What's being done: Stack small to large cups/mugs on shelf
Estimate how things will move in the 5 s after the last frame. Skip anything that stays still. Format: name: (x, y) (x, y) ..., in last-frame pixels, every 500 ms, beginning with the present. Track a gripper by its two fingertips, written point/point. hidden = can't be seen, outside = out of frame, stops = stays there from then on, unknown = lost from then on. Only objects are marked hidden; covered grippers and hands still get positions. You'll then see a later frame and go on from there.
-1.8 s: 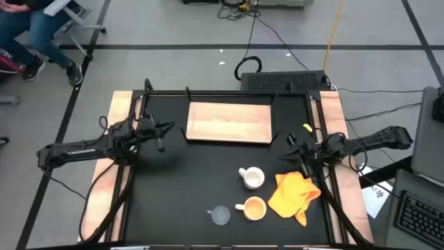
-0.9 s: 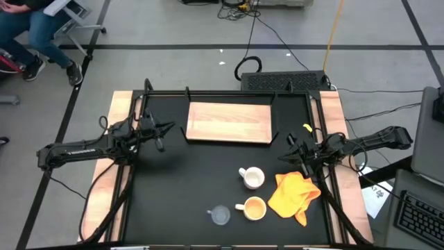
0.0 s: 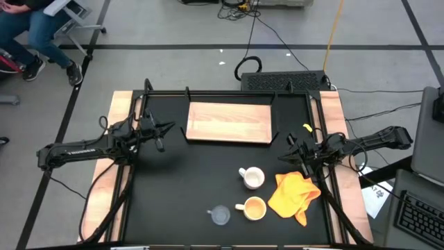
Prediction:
right gripper: (278, 158)/(278, 159) (278, 158)/(278, 159) (278, 158)/(278, 159) (278, 158)/(278, 159) (277, 158)/(277, 159) (277, 158)/(277, 159) (273, 155)/(273, 157) (269, 153)/(269, 155) (257, 154)/(257, 155) (249, 156)/(250, 158) (253, 157)/(255, 161)

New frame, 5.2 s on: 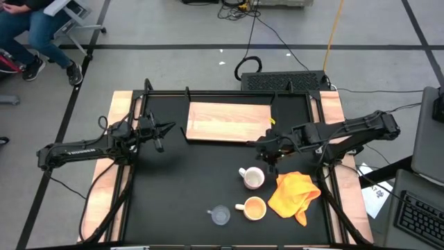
white mug: (253, 178) (253, 178) (253, 178) (253, 178) (253, 178) (254, 178) (255, 179) (254, 176) (253, 172) (248, 164) (243, 154)
right gripper: (256, 158)/(259, 162) (256, 163)/(261, 170) (257, 167)/(263, 174) (257, 170)/(264, 177) (257, 172)/(264, 178) (257, 173)/(263, 177) (259, 173)/(262, 175) (258, 169)/(260, 171) (257, 165)/(259, 167) (252, 156)/(254, 158) (247, 146)/(249, 148)

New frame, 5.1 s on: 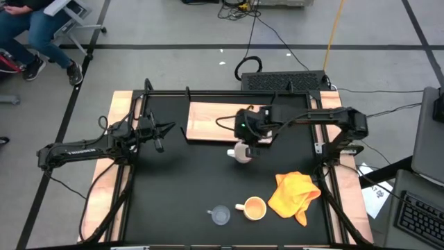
white mug: (241, 152) (236, 148) (232, 144) (228, 137) (228, 123) (226, 121) (224, 121) (223, 121) (221, 122) stops
right gripper: (246, 144)/(248, 147) (241, 140)/(243, 142) (236, 136)/(238, 138) (232, 129)/(234, 131) (232, 115)/(234, 117) (229, 113)/(231, 115) (228, 114)/(230, 116) (226, 114)/(228, 116) (224, 116)/(226, 118) stops

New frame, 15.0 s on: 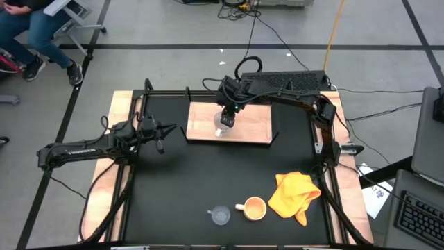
left gripper: (176, 125)/(176, 126) (176, 125)/(176, 126) (176, 125)/(176, 126) (176, 125)/(176, 126) (176, 125)/(176, 126) (176, 124)/(176, 126) (176, 123)/(176, 124) (190, 112)/(190, 114) (200, 111)/(201, 114) (210, 110)/(211, 115) (216, 110)/(218, 115)
right gripper: (221, 119)/(229, 122) (230, 111)/(236, 115) (239, 103)/(243, 107) (250, 121)/(252, 124) (261, 138)/(262, 141) (267, 153)/(267, 154) stops

